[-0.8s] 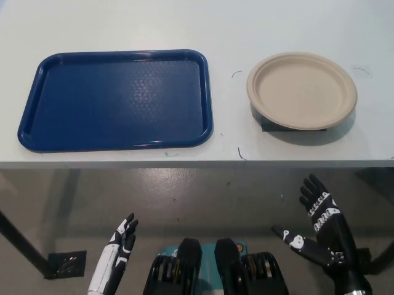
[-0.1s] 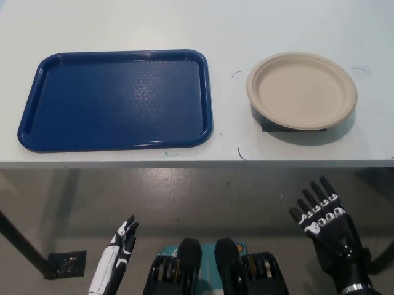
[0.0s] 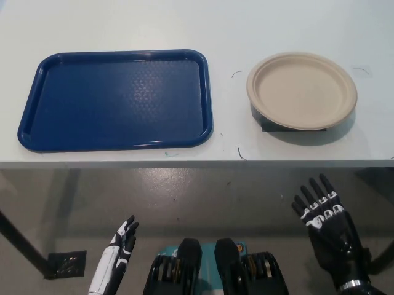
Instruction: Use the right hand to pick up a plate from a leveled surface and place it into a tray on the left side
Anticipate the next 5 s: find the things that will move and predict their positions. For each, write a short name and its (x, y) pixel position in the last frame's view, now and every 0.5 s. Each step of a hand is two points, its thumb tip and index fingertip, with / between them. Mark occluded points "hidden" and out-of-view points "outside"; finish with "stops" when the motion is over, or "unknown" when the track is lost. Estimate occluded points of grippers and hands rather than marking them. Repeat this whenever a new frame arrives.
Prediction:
beige paper plate: (302, 92) (302, 92) (302, 92) (302, 92) (302, 92) (302, 92) (302, 92) (308, 77) (306, 82) (310, 60) (264, 19)
left robot hand: (134, 236)/(133, 216) (134, 236)/(133, 216) (135, 235)/(134, 214) (135, 232)/(134, 211) (135, 228)/(134, 206) stops
right robot hand: (297, 202)/(321, 175) (310, 180)/(322, 161) (317, 160)/(316, 146) (319, 145)/(309, 134) (311, 139)/(301, 131) (305, 133)/(297, 129) (312, 114)/(304, 117) (304, 105)/(303, 112) (305, 110)/(303, 117) (313, 92)/(311, 101) (276, 49)/(274, 61)

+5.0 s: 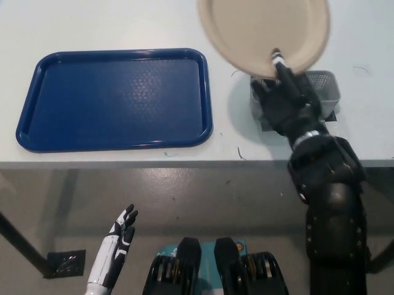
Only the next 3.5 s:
beige paper plate: (264, 19) (171, 36) (142, 51) (121, 67) (123, 85) stops
left robot hand: (132, 226)/(132, 204) (133, 226)/(133, 204) (139, 226)/(134, 203) (144, 226)/(136, 203) (148, 227)/(139, 204) (148, 228)/(139, 205) (147, 230)/(140, 208) (141, 229)/(140, 209)
right robot hand: (276, 49)/(274, 61) (189, 60)/(191, 66) (146, 80)/(161, 65) (117, 95)/(143, 61) (157, 105)/(182, 64) (225, 181)/(248, 132) (258, 252)/(286, 196) (288, 249)/(323, 198)

